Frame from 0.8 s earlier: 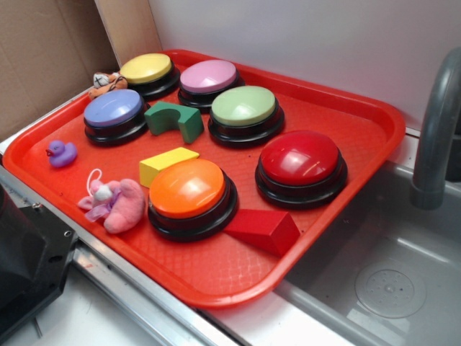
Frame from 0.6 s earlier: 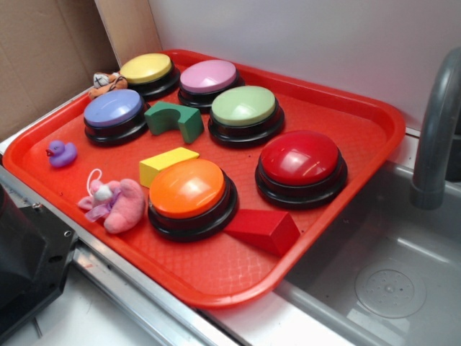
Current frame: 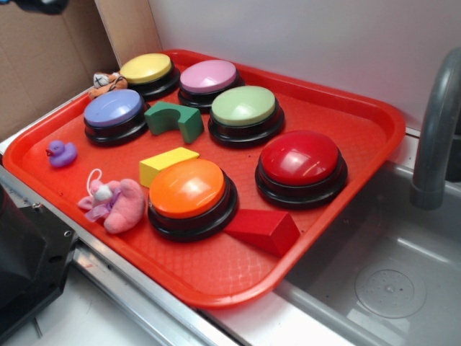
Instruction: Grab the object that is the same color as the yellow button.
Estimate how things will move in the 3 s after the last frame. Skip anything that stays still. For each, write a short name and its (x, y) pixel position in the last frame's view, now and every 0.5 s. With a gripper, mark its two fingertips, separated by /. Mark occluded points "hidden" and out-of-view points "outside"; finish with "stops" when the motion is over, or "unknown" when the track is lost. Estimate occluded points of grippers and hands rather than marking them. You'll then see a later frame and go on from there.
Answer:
yellow wedge block: (164, 166) (164, 166) (164, 166) (164, 166) (164, 166) (161, 168) (152, 146)
robot's right gripper: (19, 6)/(62, 13) (87, 72)/(137, 77) (127, 121)/(179, 120) (144, 150)/(196, 149) (148, 167)/(201, 167) (155, 174)/(198, 172) (141, 159)/(183, 159)

